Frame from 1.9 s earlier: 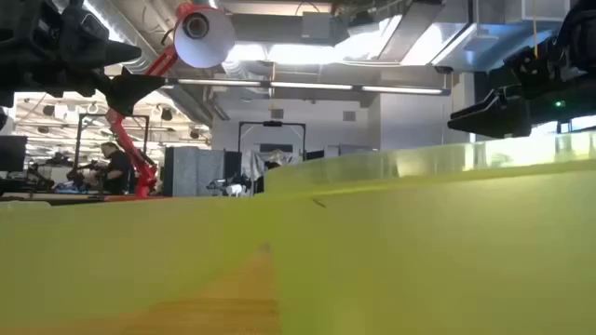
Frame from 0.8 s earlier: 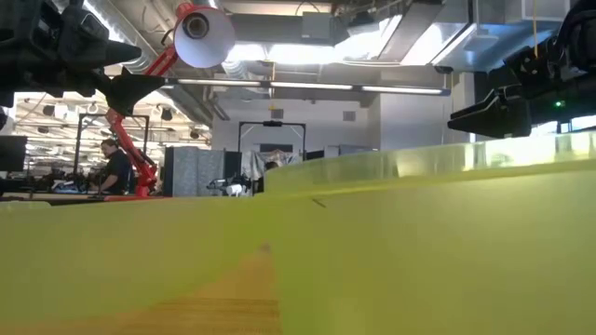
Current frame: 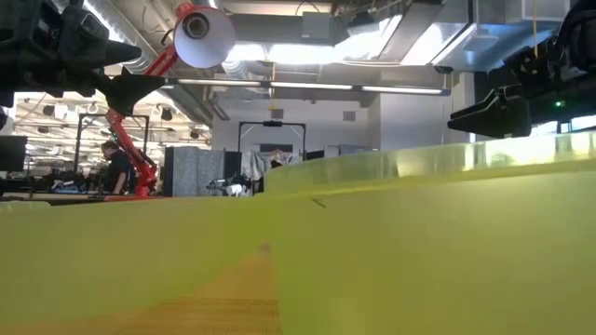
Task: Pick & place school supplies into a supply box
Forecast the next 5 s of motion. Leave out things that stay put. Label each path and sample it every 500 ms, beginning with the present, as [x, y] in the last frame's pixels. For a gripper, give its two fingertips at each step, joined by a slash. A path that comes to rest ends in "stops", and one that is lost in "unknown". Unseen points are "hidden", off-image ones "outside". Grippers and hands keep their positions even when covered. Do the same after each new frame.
robot's left gripper: [164, 80]/[141, 54] [164, 81]/[141, 54] [164, 80]/[141, 54] [164, 80]/[141, 54] [164, 80]/[141, 54] [169, 76]/[156, 54] [166, 90]/[170, 72] [170, 89]/[170, 67] [204, 64]/[198, 39] [168, 101]/[166, 84] outside
robot's right gripper: [443, 127]/[446, 119] [443, 126]/[446, 119] [443, 126]/[446, 119] [444, 119]/[445, 122] [445, 108]/[444, 126] stops

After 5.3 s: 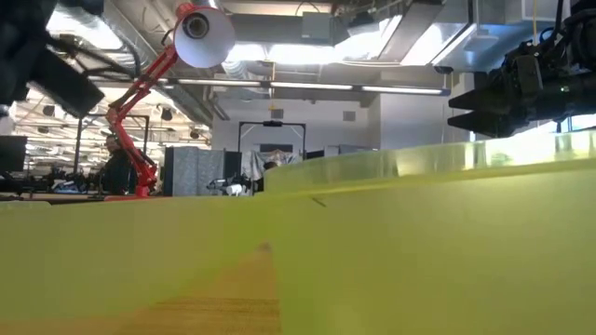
orange pen with pale yellow end: hidden hidden hidden hidden hidden [233, 48] [304, 35] [354, 89] [354, 145] [355, 164] [363, 169]
robot's left gripper: outside outside outside outside outside [93, 136]/[94, 135] [288, 32]/[290, 28] [380, 71]/[386, 65] [345, 180]/[353, 175] [347, 164]/[355, 158] [346, 177]/[377, 156]
robot's right gripper: [444, 106]/[443, 123] [444, 106]/[443, 124] [444, 106]/[443, 124] [444, 106]/[443, 124] [445, 111]/[444, 124] [446, 116]/[444, 129] stops

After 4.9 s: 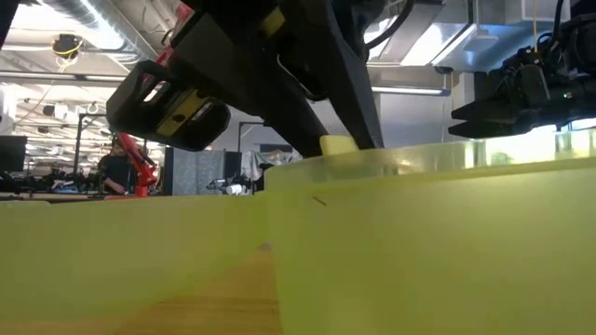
robot's left gripper: [346, 173]/[371, 156] [349, 180]/[401, 143] [290, 57]/[309, 38] [201, 18]/[205, 6] [191, 78]/[189, 70] [171, 99]/[167, 95] [171, 103]/[168, 99] stops
robot's right gripper: [447, 118]/[444, 132] [447, 118]/[444, 132] [446, 113]/[445, 134] [445, 97]/[443, 125] [447, 79]/[441, 112] [447, 81]/[441, 111] [447, 96]/[453, 116] [470, 150]/[491, 149] [461, 162]/[479, 163] [455, 166]/[470, 166] [472, 178]/[491, 175]

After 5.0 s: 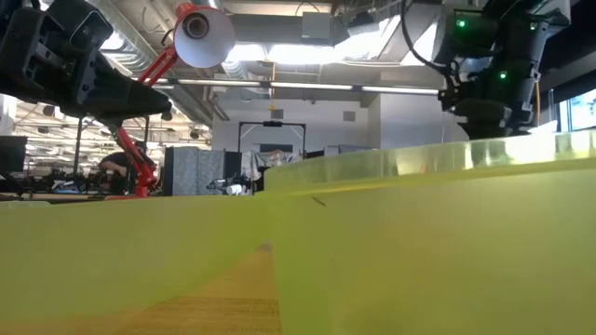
robot's left gripper: [171, 105]/[168, 101] [171, 105]/[168, 101] [171, 105]/[168, 100] [171, 104]/[167, 100] [171, 105]/[167, 100] [170, 104]/[165, 99] [167, 103]/[161, 97] [167, 103]/[161, 97] [160, 99]/[151, 93] stops
robot's right gripper: [472, 178]/[491, 175] [476, 199]/[504, 192] [479, 213]/[512, 203] [479, 215]/[517, 210] [471, 214]/[515, 210] [478, 231]/[520, 223] [476, 231]/[508, 228] [476, 231]/[491, 229] [479, 229]/[483, 228] [414, 183]/[417, 183] [317, 61]/[318, 66]

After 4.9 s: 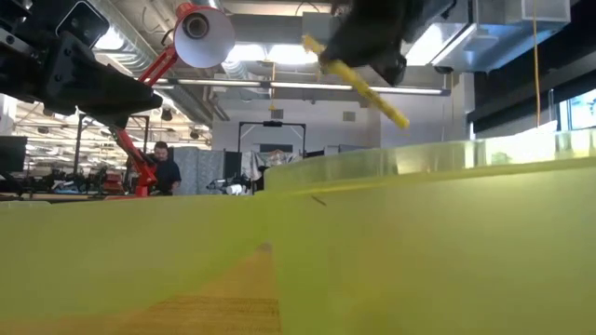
yellow pen: [356, 82] [372, 113] [389, 144] hidden hidden hidden hidden hidden hidden hidden hidden
robot's left gripper: [160, 100]/[152, 93] [160, 99]/[152, 93] [160, 101]/[152, 94] [161, 101]/[152, 94] [160, 105]/[152, 98] [159, 108]/[151, 102] [158, 109]/[150, 104] [158, 109]/[150, 103] [171, 117]/[165, 105] [175, 112]/[167, 94] [178, 99]/[168, 80]
robot's right gripper: [318, 68]/[320, 73] [298, 105]/[297, 109] [355, 157]/[351, 159] [416, 175]/[402, 173] [428, 174]/[406, 173] [442, 137]/[423, 142] [494, 139]/[494, 143] [536, 186]/[535, 190] [525, 189]/[525, 194] [532, 218]/[535, 216] [551, 250]/[556, 245]

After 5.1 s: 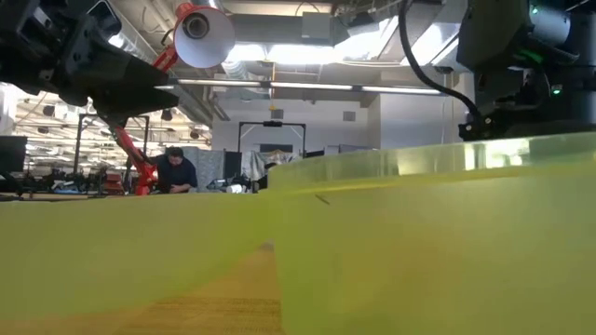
dark marker with shiny end: hidden hidden hidden hidden [406, 149] [419, 147] hidden hidden hidden hidden hidden
translucent yellow-green supply box: [422, 243] [422, 243] [422, 243] [430, 243] [439, 243] stops
robot's left gripper: [178, 99]/[167, 80] [178, 100]/[167, 80] [197, 124]/[192, 113] [174, 142]/[174, 135] [169, 166]/[172, 162] [164, 195]/[170, 193] [157, 216]/[162, 217] [153, 225]/[156, 228] [154, 227]/[155, 227] [168, 195]/[169, 195] [257, 69]/[257, 67]
robot's right gripper: [553, 251]/[558, 248] [558, 250]/[558, 248] [502, 196]/[501, 196] [392, 60]/[381, 67] [423, 183]/[408, 186] [431, 171]/[410, 175] [453, 171]/[400, 180] [483, 128]/[436, 149] [500, 113]/[468, 129] [489, 184]/[478, 190] [456, 174]/[450, 180]

